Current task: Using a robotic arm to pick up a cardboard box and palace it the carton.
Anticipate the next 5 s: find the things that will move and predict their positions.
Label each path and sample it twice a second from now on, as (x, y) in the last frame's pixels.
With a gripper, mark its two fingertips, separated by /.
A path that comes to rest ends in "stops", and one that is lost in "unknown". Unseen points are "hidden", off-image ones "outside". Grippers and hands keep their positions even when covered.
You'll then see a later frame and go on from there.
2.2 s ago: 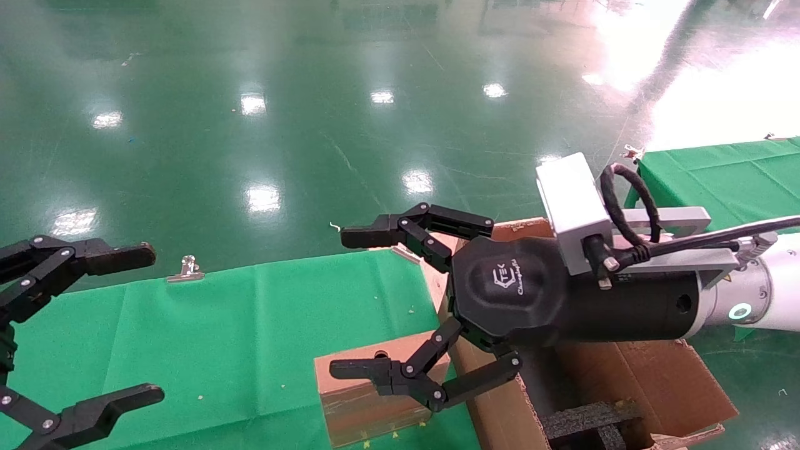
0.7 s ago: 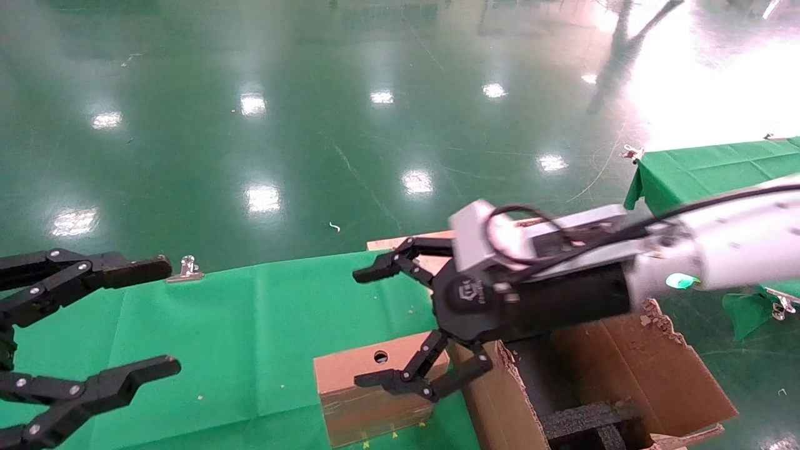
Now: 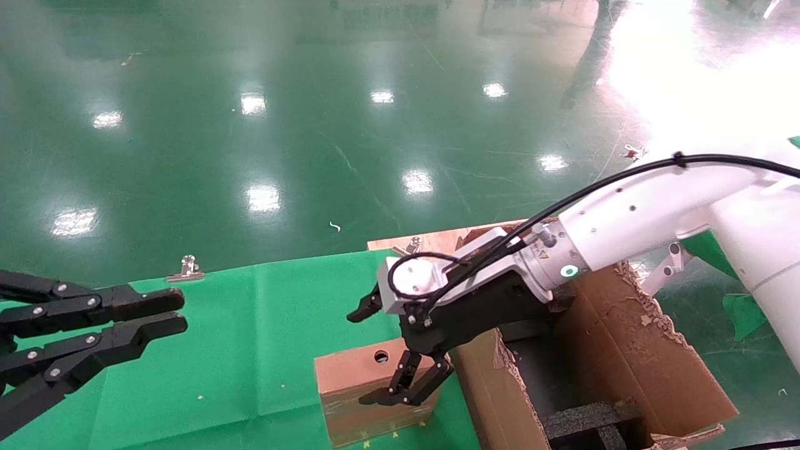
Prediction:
small brown cardboard box: (380, 389) (380, 389) (380, 389) (381, 390) (382, 391) (380, 374) (368, 281) (389, 195) (510, 229) (630, 262) (645, 272)
robot's left gripper: (91, 341)/(89, 319) (91, 333)/(91, 326) (91, 335)/(91, 325) (89, 353)/(86, 309) (75, 385)/(70, 288) (61, 406)/(56, 278) stops
robot's right gripper: (372, 392)/(359, 329) (390, 389)/(372, 332) (393, 397)/(371, 342) (391, 396)/(370, 345) (386, 392)/(370, 353) (375, 362)/(368, 341) (360, 241)/(354, 219) (390, 178)/(384, 155) (528, 187)/(525, 165) (624, 244)/(623, 224) (647, 243)/(655, 229)

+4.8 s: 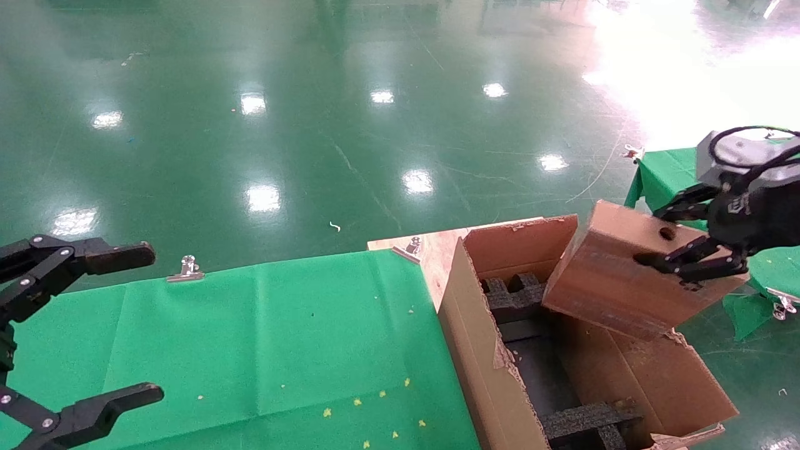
small brown cardboard box: (641, 270) (651, 275) (649, 278) (637, 279) (642, 282) (638, 299) (629, 309) (621, 310) (620, 309) (616, 324) (607, 336)
robot's right gripper: (638, 245)/(642, 228) (658, 249)/(669, 241) (658, 253)/(671, 247) (657, 251)/(670, 245) (651, 260)/(665, 255) (642, 274)/(656, 269) (629, 279)/(643, 274) (619, 277)/(631, 272) (622, 280)/(634, 274) (614, 296)/(626, 291) (600, 310)/(612, 305)

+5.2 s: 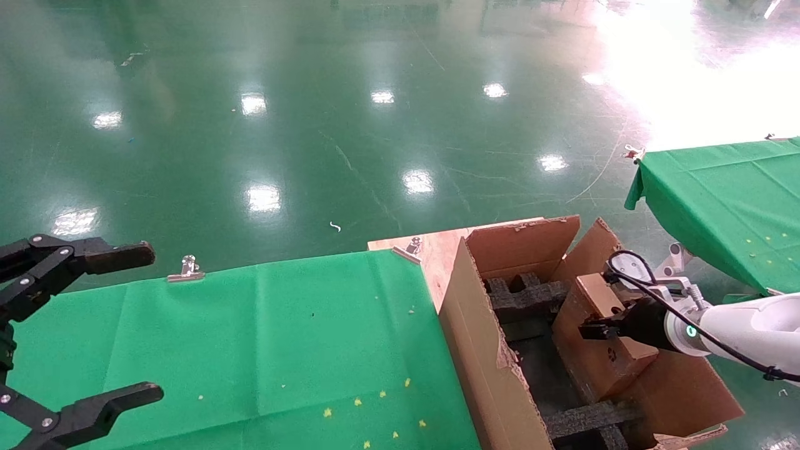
small brown cardboard box: (604, 340) (599, 347) (598, 349) (596, 348) (584, 358) (576, 365) stops
robot's right gripper: (598, 317)/(609, 312) (592, 328)/(602, 323) (589, 331)/(599, 326) (587, 331)/(604, 323) (577, 312)/(607, 300) (523, 223)/(562, 210) (480, 175)/(520, 163) (471, 190)/(510, 177) (432, 234)/(468, 215) (376, 278)/(406, 245) (331, 325)/(348, 255)

